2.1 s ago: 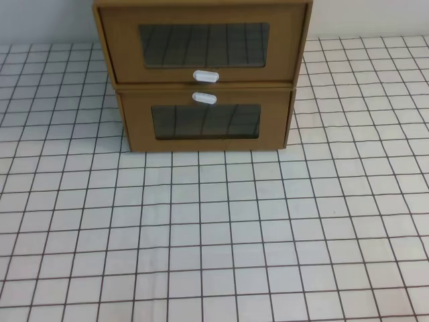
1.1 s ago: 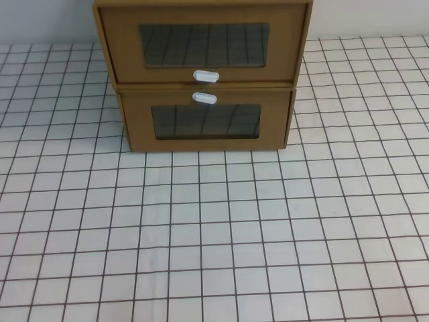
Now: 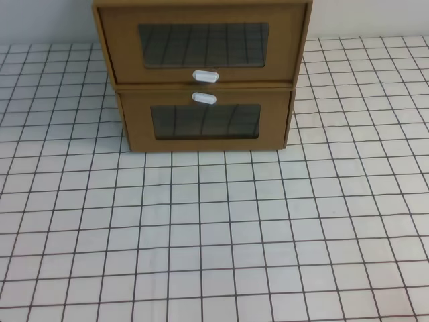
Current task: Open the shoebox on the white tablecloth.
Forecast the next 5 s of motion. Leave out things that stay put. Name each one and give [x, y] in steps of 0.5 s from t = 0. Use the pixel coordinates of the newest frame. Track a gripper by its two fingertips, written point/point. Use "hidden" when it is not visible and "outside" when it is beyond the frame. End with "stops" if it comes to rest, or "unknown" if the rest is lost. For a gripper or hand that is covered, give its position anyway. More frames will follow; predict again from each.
brown cardboard shoebox drawer with white handle: [204, 44] [204, 44] [204, 44] [204, 44] [204, 44] [204, 44] [205, 45] [205, 46] [205, 47] [206, 51] [207, 53]
left gripper: outside [25, 201]/[30, 213] outside outside outside outside outside outside outside [201, 0]/[197, 3] [203, 0]/[199, 3]
right gripper: outside outside outside outside outside outside outside [337, 141]/[334, 159] [265, 114]/[253, 139] [221, 87]/[205, 115] [214, 80]/[204, 103]

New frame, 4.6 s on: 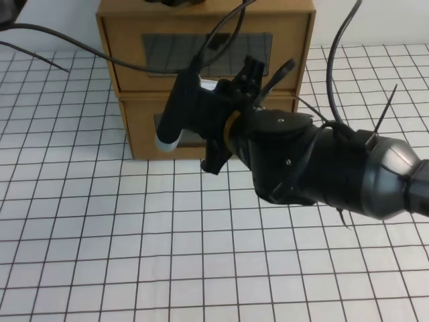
brown cardboard shoebox drawer with white handle: [206, 53] [207, 53] [207, 53] [207, 53] [209, 53] [215, 58] [222, 68] [233, 84] [244, 106] [243, 117] [241, 120]
right gripper: [220, 82]/[205, 109] [212, 79]/[204, 101] [206, 78]/[203, 95] [203, 78]/[202, 92] [205, 79]/[204, 91] [211, 86]/[210, 97] [222, 107]/[221, 118] [234, 141]/[233, 152] [246, 186]/[245, 197] [271, 194]/[258, 226] outside

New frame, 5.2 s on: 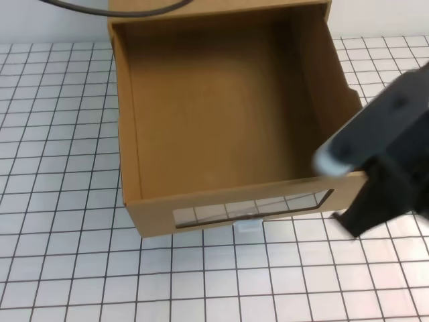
left gripper: outside outside [17, 306]/[24, 313] [20, 295]/[28, 301] [24, 277]/[34, 281] [26, 270]/[36, 273] stops

